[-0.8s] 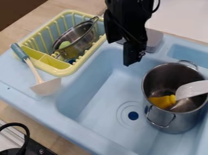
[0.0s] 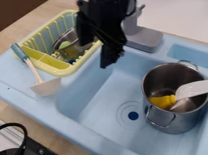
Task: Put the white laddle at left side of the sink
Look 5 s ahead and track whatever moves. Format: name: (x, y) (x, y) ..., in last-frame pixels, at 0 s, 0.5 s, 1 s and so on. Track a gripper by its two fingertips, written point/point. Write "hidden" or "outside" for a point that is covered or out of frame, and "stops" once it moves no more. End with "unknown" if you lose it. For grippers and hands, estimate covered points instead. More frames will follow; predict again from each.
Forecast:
white ladle with teal handle: (36, 72) (36, 72) (36, 72) (36, 72) (36, 72) (34, 73) (30, 74) (34, 73) (44, 70) (58, 69) (90, 76)
black robot gripper: (82, 46)/(103, 68) (45, 47)/(74, 63) (21, 50)/(55, 60) (17, 57)/(52, 60) (14, 63)/(48, 60) (14, 66)/(43, 61) (18, 66)/(36, 63) (30, 62)/(44, 61) (48, 54)/(61, 56) (68, 49)/(80, 54) (99, 57)/(110, 62)

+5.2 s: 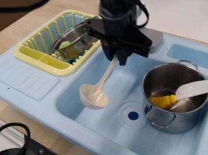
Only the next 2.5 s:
white ladle with teal handle: (103, 79) (108, 90) (99, 98) (94, 101) stops
black robot gripper: (111, 61)/(122, 65) (115, 70)/(127, 75) (104, 78)/(118, 84) (92, 80)/(114, 87) (83, 73)/(109, 84) (88, 64)/(112, 83)

